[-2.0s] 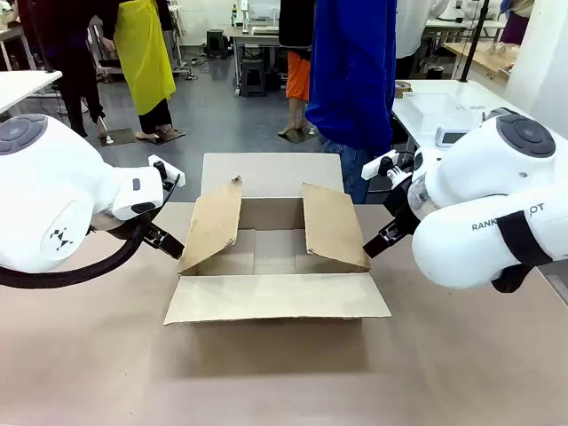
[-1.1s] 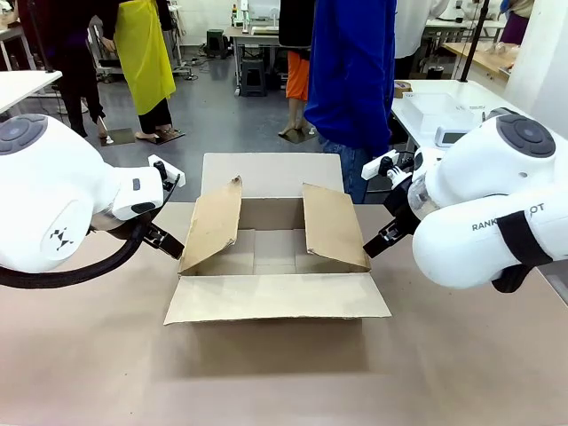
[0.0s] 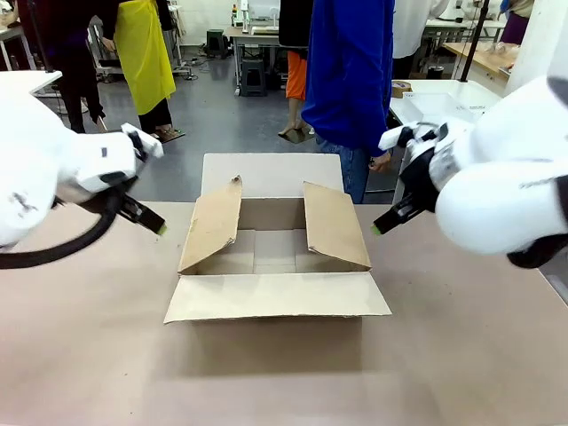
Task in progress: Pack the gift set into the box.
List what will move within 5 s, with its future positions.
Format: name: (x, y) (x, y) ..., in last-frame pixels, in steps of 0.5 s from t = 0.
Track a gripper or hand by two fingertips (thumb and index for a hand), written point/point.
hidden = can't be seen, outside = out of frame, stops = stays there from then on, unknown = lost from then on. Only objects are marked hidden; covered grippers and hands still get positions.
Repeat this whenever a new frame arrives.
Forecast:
white digital clock: hidden (457, 137) (457, 137) (454, 121) (452, 105) (443, 104) hidden hidden hidden hidden hidden
hand on the left: (389, 165)/(381, 171) (393, 158)/(384, 163) (461, 99)/(455, 111) (462, 96)/(463, 104) (464, 92)/(472, 97) (460, 95)/(467, 101) outside outside outside (448, 88)/(453, 94) (450, 87)/(455, 94)
robot's left gripper: (163, 234)/(132, 214) (78, 185)/(64, 179) outside outside outside/(7, 222) (151, 231)/(128, 209) (151, 227)/(129, 207) (231, 220)/(190, 207) (241, 208)/(194, 196) (249, 225)/(204, 216) (238, 220)/(193, 211)
robot's right gripper: (406, 212)/(375, 231) (487, 200)/(460, 196) outside outside (531, 232)/(524, 208) (390, 205)/(370, 223) (375, 201)/(353, 223) (350, 197)/(332, 223) (346, 202)/(329, 228) stops

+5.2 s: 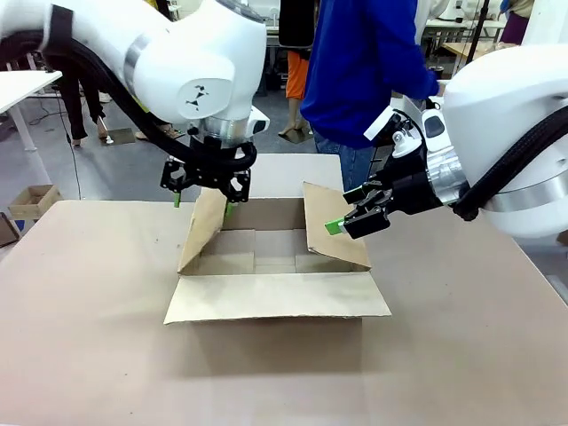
robot's left gripper: (227, 213)/(181, 204) (182, 207)/(131, 203) (150, 220)/(106, 227) (153, 232)/(116, 240) stops
robot's right gripper: (346, 201)/(329, 227) (346, 201)/(329, 227) (346, 201)/(329, 227) (346, 201)/(329, 227) (315, 217)/(295, 242) (323, 161)/(290, 187) (309, 195)/(273, 221) (321, 207)/(280, 230) (326, 233)/(284, 238) (341, 228)/(301, 236) (375, 200)/(332, 211)

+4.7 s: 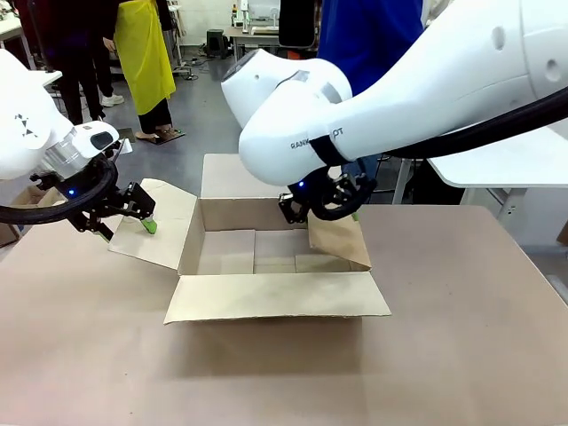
white plastic basket: hidden (435, 112) hidden hidden (404, 105) (394, 109) (383, 114) (353, 130) (292, 166) (272, 223) (271, 234)
white digital clock: hidden hidden hidden hidden hidden hidden hidden (306, 124) (240, 152) (219, 212) (219, 229)
gray CAMPUS pencil case: hidden (438, 111) hidden hidden hidden hidden hidden (358, 121) (303, 152) (285, 209) (282, 225)
red and black pen: hidden hidden hidden hidden hidden hidden hidden (352, 142) (297, 174) (282, 233) (280, 248)
white marker with black cap: hidden hidden hidden hidden hidden hidden hidden hidden (294, 183) (287, 235) (286, 251)
hand on the left: outside outside outside outside (383, 85)/(384, 102) (360, 87)/(361, 109) (337, 89)/(337, 116) (296, 102)/(294, 127) (229, 133)/(221, 144) (209, 185)/(197, 198) outside
hand on the right: outside outside outside outside outside outside outside outside (349, 153)/(359, 166) (339, 190)/(351, 203) (343, 192)/(351, 203)
robot's right gripper: (354, 220)/(314, 230) (391, 192)/(347, 203) (440, 221)/(390, 223) (441, 233)/(391, 232) stops

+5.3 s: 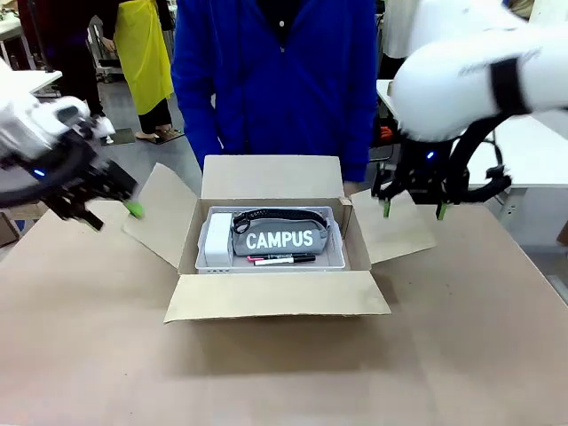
brown cardboard box: (275, 248) (275, 248) (275, 248) (275, 248) (275, 248) (275, 248) (275, 253) (272, 258) (282, 271) (272, 269) (272, 269)
hand on the left: outside outside outside (199, 181)/(189, 199) (214, 179)/(219, 214) (199, 190)/(218, 216) (140, 260)/(177, 291) (208, 248)/(189, 275) (235, 206)/(211, 211) (243, 205)/(216, 212) (249, 214)/(211, 229)
hand on the right: (345, 193)/(351, 203) outside (349, 189)/(360, 202) (352, 184)/(362, 204) (342, 182)/(330, 208) (348, 180)/(334, 207) (330, 202)/(360, 220) (296, 204)/(312, 209) (328, 248)/(348, 258) (322, 243)/(342, 262) (314, 213)/(335, 231)
robot's left gripper: (137, 213)/(100, 226) outside outside outside outside outside outside outside outside outside (41, 176)/(63, 205)
robot's right gripper: (439, 217)/(390, 213) (491, 215)/(459, 186) (544, 239)/(534, 195) (525, 237)/(509, 195) (529, 237)/(513, 195) (529, 237)/(513, 195) (529, 237)/(513, 195) (529, 237)/(513, 195) (529, 237)/(513, 195) (529, 237)/(513, 195) (456, 224)/(438, 195)

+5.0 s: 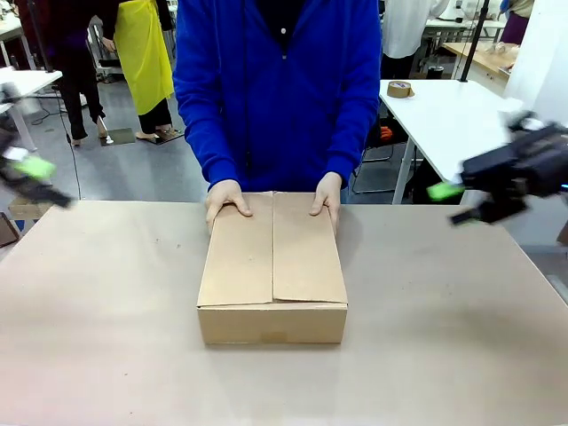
hand on the left: (249, 214)/(211, 229) (249, 214)/(211, 228) (249, 214)/(211, 227) (249, 214)/(210, 226) (249, 214)/(210, 226) (249, 214)/(210, 226) (245, 207)/(211, 218) (248, 193)/(231, 202) outside (323, 180)/(315, 187) (342, 145)/(338, 154)
hand on the right: (314, 213)/(335, 231) (314, 213)/(335, 230) (314, 213)/(335, 230) (314, 213)/(335, 230) (314, 213)/(335, 230) (314, 213)/(335, 230) (316, 209)/(334, 219) (314, 193)/(316, 201) (347, 168)/(346, 177) (376, 116)/(385, 114) (388, 85)/(398, 77)
robot's left gripper: (41, 176)/(63, 205) (196, 198)/(195, 185) (196, 197)/(194, 178) (212, 234)/(226, 203) (224, 270)/(244, 235) (233, 270)/(246, 239) stops
robot's right gripper: (456, 224)/(438, 195) (332, 205)/(321, 209) (331, 190)/(323, 203) (296, 207)/(303, 239) (288, 227)/(295, 258) (304, 228)/(307, 255) stops

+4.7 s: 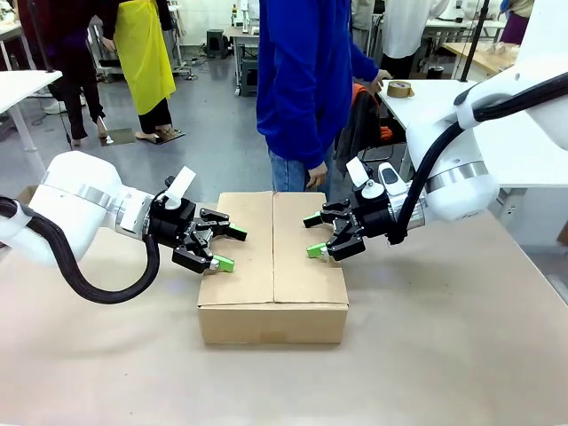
brown tape roll: (399, 89) (404, 86) (349, 99) (297, 107) (287, 126) (278, 155) (278, 167) stops
hand on the left: (323, 180)/(315, 187) (355, 121)/(353, 132) (326, 106)/(327, 113) (277, 86)/(276, 91) (272, 132)/(271, 144) (283, 271)/(281, 288) (287, 328)/(282, 338) (297, 333)/(280, 338) (319, 306)/(288, 333) (314, 255)/(291, 306) (311, 225)/(288, 272)
hand on the right: (380, 87)/(390, 78) (393, 84)/(403, 76) (351, 91)/(355, 96) (301, 87)/(304, 107) (287, 102)/(295, 123) (278, 142)/(289, 158) (276, 159)/(283, 170) (274, 161)/(259, 155) stops

